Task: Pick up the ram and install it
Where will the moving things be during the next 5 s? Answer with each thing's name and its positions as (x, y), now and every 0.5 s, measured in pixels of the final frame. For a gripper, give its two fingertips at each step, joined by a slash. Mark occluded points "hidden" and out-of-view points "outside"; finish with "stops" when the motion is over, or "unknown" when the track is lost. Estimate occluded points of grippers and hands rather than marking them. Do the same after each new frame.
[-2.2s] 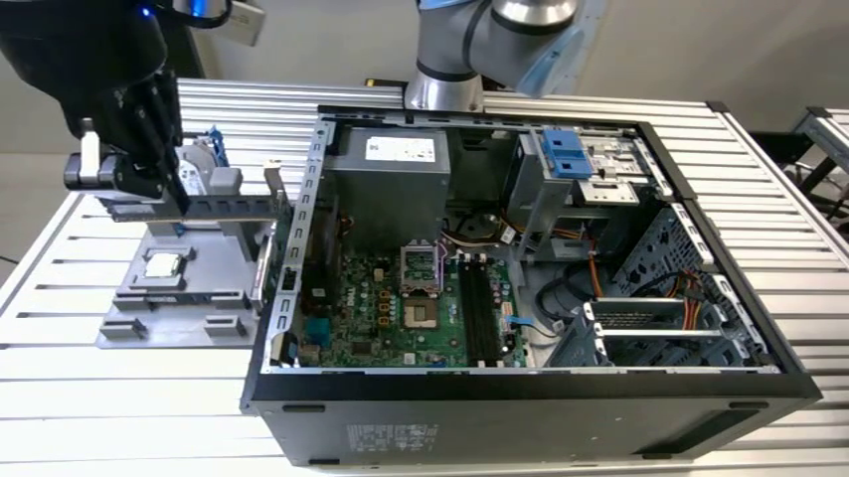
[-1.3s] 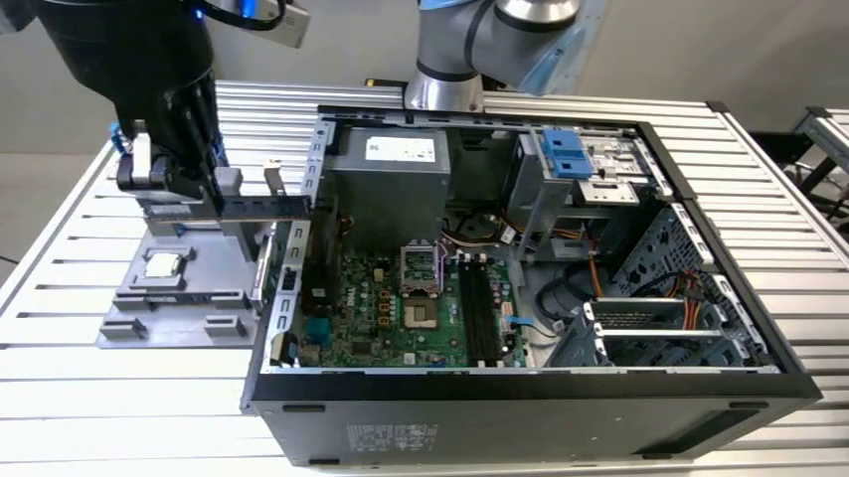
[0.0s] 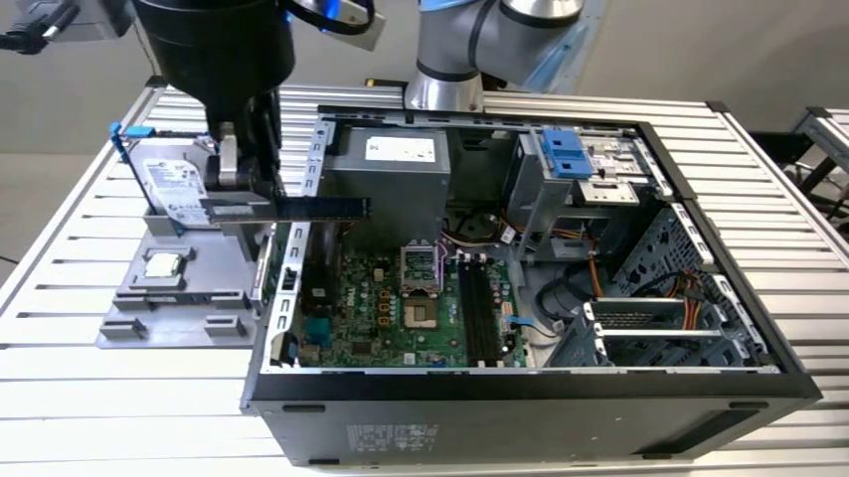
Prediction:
RAM stick: (287, 209) (313, 209) (335, 209) (362, 209) (387, 210) (412, 210) (437, 210) (462, 211) (476, 212) (484, 212) (492, 212)
gripper: (270, 210)/(270, 210) (295, 211)/(295, 211) (321, 211)/(321, 211) (346, 212)/(346, 212) (371, 212)/(371, 212) (395, 213)/(395, 213) (421, 214)/(421, 214) (443, 214)/(443, 214) (459, 215)/(459, 215) (467, 215)/(467, 215) (474, 215)/(474, 215)

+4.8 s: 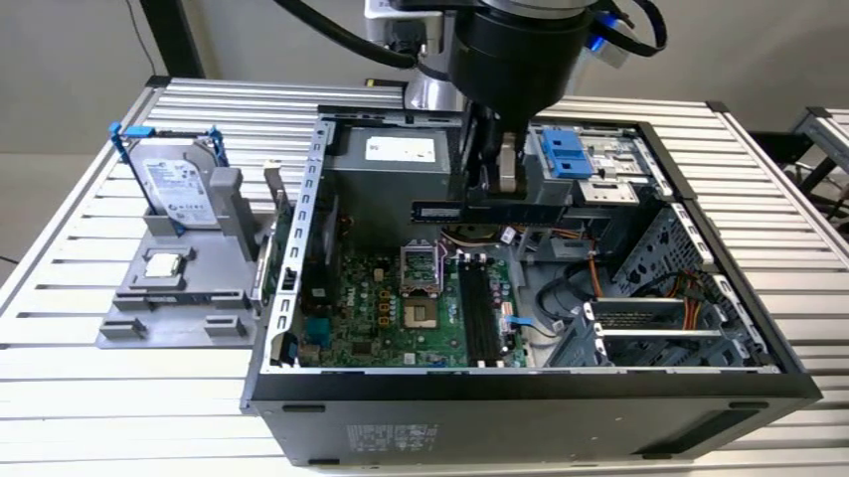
RAM stick: (488, 212) (497, 211) (504, 210) (507, 208) (509, 206) (512, 204) stops
gripper: (470, 215)/(470, 215) (480, 215)/(480, 215) (489, 212)/(489, 212) (496, 212)/(496, 212) (496, 210)/(496, 210) (494, 204)/(494, 204) stops

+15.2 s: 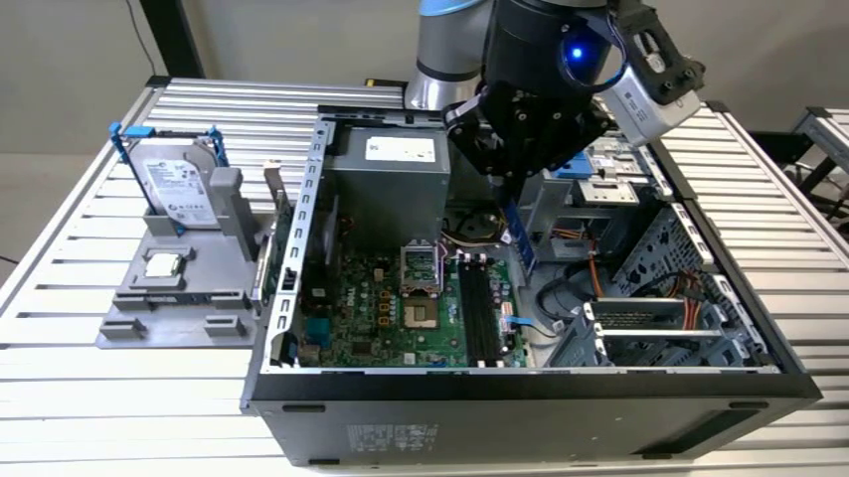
RAM stick: (511, 215) (511, 215) (512, 216) (517, 216) (521, 216) (526, 216) (530, 217) stops
gripper: (504, 201)/(504, 201) (504, 201)/(504, 201) (504, 201)/(504, 201) (509, 202)/(509, 202) (516, 202)/(516, 202) (520, 202)/(520, 202) (523, 202)/(523, 202) (529, 202)/(529, 202) stops

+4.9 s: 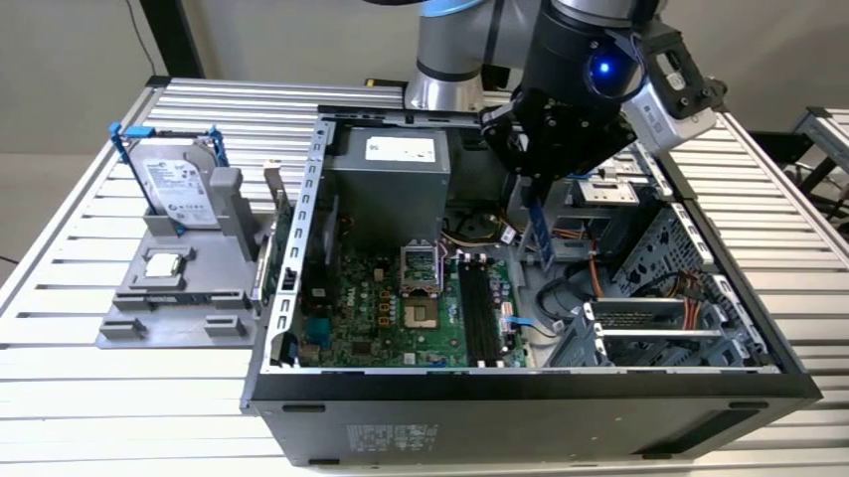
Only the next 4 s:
RAM stick: (536, 217) (535, 219) (533, 220) (532, 222) (531, 224) (529, 228) (526, 233) (523, 239) (521, 244)
gripper: (531, 202)/(531, 202) (530, 204)/(530, 204) (529, 206)/(529, 206) (529, 206)/(529, 206) (528, 209)/(528, 209) (525, 215)/(525, 215) (523, 221)/(523, 221) (521, 227)/(521, 227) (517, 232)/(517, 232)

